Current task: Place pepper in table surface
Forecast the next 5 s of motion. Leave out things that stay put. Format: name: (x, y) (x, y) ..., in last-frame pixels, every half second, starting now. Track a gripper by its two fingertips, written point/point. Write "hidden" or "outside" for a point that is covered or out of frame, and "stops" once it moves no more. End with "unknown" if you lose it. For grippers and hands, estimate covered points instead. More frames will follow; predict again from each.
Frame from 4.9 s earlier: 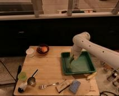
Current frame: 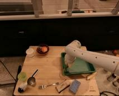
green chili pepper: (65, 70) (64, 71) (62, 71) (58, 71) (55, 71) (53, 71) (50, 69) (48, 67) (47, 67) stops
robot's right gripper: (68, 66)/(67, 66) (66, 66)/(66, 66) (67, 67)/(67, 66) (61, 67)/(61, 66) (57, 67)/(56, 66) (57, 68)/(51, 66) (59, 69)/(47, 65) (57, 70)/(46, 66) (57, 69)/(46, 65) (57, 68)/(45, 64) (57, 67)/(45, 63)

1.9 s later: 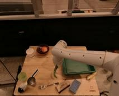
green chili pepper: (55, 71) (53, 72) (51, 69) (48, 68) (47, 67) stops
robot's right gripper: (57, 67)/(57, 66) (56, 68)/(52, 66) (58, 69)/(47, 65) (58, 70)/(46, 66) (57, 69)/(46, 65) (57, 68)/(46, 64) (57, 67)/(45, 63) stops

